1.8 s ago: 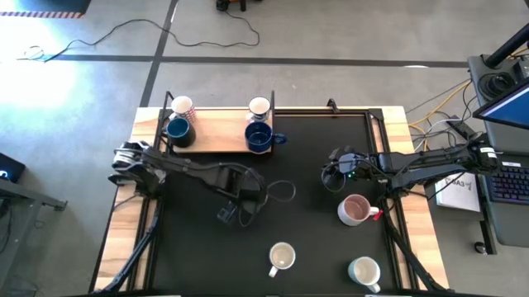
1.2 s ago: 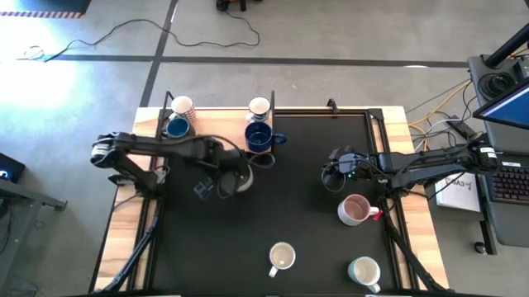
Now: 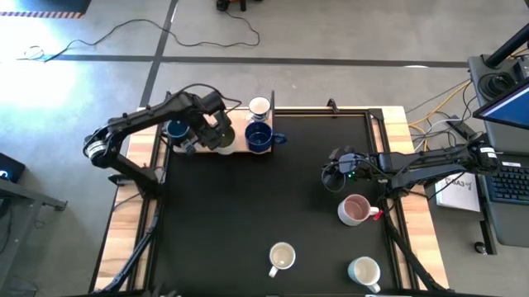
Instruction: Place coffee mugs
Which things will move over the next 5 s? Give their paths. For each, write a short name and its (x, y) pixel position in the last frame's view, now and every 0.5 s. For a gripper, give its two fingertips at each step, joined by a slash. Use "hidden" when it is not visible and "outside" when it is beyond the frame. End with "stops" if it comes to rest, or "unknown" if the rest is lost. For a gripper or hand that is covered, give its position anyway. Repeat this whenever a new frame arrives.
white mug with green interior: (223, 140) (219, 129) (218, 125) (218, 125) (219, 125) (220, 124) (220, 123) stops
left gripper: (221, 134)/(217, 131) (216, 124)/(211, 122) (214, 120)/(209, 118) (215, 119)/(208, 118) (217, 118)/(208, 118) (219, 117)/(210, 118) (220, 117)/(212, 116) stops

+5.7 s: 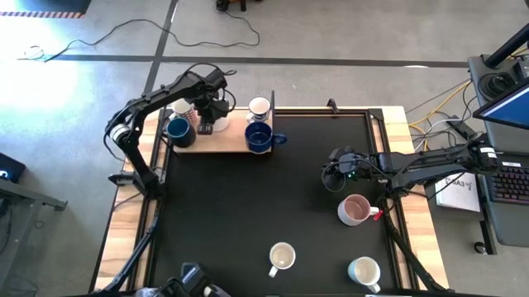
left gripper: (217, 112)/(211, 111) (213, 109)/(206, 108) (211, 109)/(204, 108) (211, 110)/(204, 108) (212, 110)/(203, 108) (218, 116)/(207, 115) (232, 130)/(219, 129) (244, 160)/(230, 158) (247, 187)/(233, 186) (244, 203)/(231, 204) (239, 209)/(226, 213)
right gripper: (330, 172)/(332, 183) (330, 172)/(332, 183) (330, 172)/(332, 183) (330, 172)/(332, 183) (330, 172)/(332, 183) (330, 172)/(332, 183) (330, 172)/(332, 183) (330, 172)/(332, 183) (330, 172)/(332, 183) (329, 173)/(331, 185) (323, 181)/(327, 192)

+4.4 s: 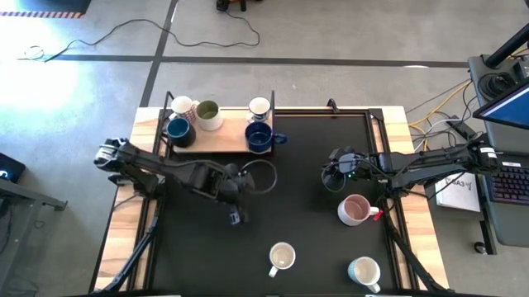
white mug with dark blue pattern: (282, 257) (282, 257) (282, 257) (282, 257) (282, 257) (282, 257) (282, 257) (283, 255) (287, 258) (286, 240) (284, 217)
left gripper: (246, 201)/(231, 202) (240, 208)/(227, 211) (235, 214)/(223, 220) (230, 220)/(218, 229) (224, 226)/(212, 236) (217, 234)/(206, 244) (213, 239)/(201, 249) stops
right gripper: (330, 172)/(332, 183) (324, 179)/(328, 190) (318, 186)/(323, 197) (312, 194)/(318, 205) (300, 210)/(308, 221) (291, 228)/(299, 239) (287, 241)/(294, 250) (288, 242)/(291, 249) (290, 245)/(291, 251) (289, 227)/(289, 234) (287, 205)/(286, 212)

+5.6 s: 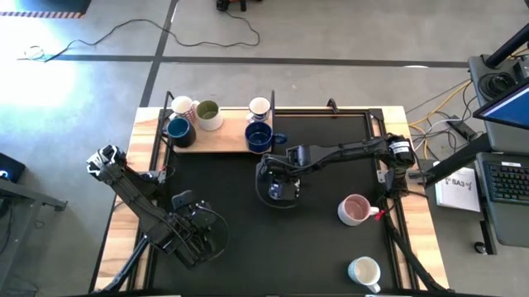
white mug with dark blue pattern: (281, 189) hidden hidden hidden hidden hidden (279, 181) (280, 181) (280, 181) (276, 178) (265, 170)
right gripper: (284, 179)/(283, 186) (287, 178)/(286, 185) (290, 177)/(289, 184) (289, 178)/(288, 184) (286, 179)/(285, 185) (281, 176)/(280, 183) (281, 172)/(280, 178) (281, 172)/(280, 178) (282, 172)/(280, 178) (279, 168)/(276, 175) (271, 160)/(267, 166)

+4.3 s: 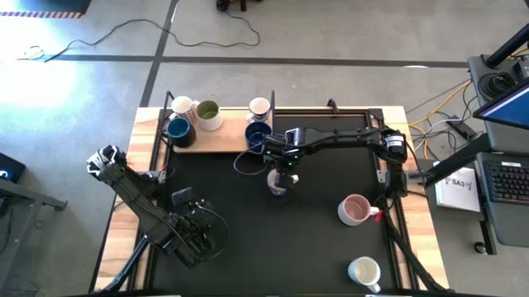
white mug with dark blue pattern: (280, 181) (269, 173) (258, 165) (254, 160) (255, 157) (253, 171) stops
left gripper: (212, 239)/(201, 249) (212, 239)/(201, 248) (212, 238)/(201, 248) (216, 232)/(205, 243) (223, 224)/(213, 234) (226, 218)/(216, 229) stops
right gripper: (282, 172)/(280, 178) (274, 163)/(271, 169) (266, 155)/(262, 160) (264, 150)/(259, 155) (265, 147)/(260, 152) (263, 162)/(258, 167) (261, 166)/(257, 172) (261, 162)/(258, 168) (260, 162)/(257, 168) (261, 162)/(258, 169) (263, 161)/(261, 171)

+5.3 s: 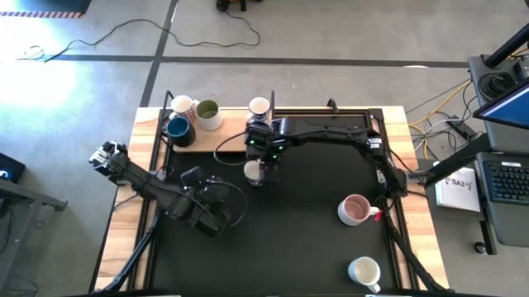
white mug with dark blue pattern: (256, 172) (256, 172) (256, 172) (256, 172) (252, 172) (246, 172) (230, 153) (223, 134) (227, 126) stops
left gripper: (229, 214)/(219, 225) (241, 194)/(230, 203) (254, 180)/(243, 187) (256, 174)/(248, 180) (253, 174)/(247, 180) (246, 173)/(241, 178) (232, 157)/(227, 162) (226, 136)/(221, 141) (230, 127)/(225, 132) (232, 125)/(227, 130) (234, 125)/(229, 130)
right gripper: (264, 161)/(264, 172) (289, 162)/(288, 174) (315, 166)/(316, 178) (329, 169)/(331, 182) (336, 171)/(337, 184) stops

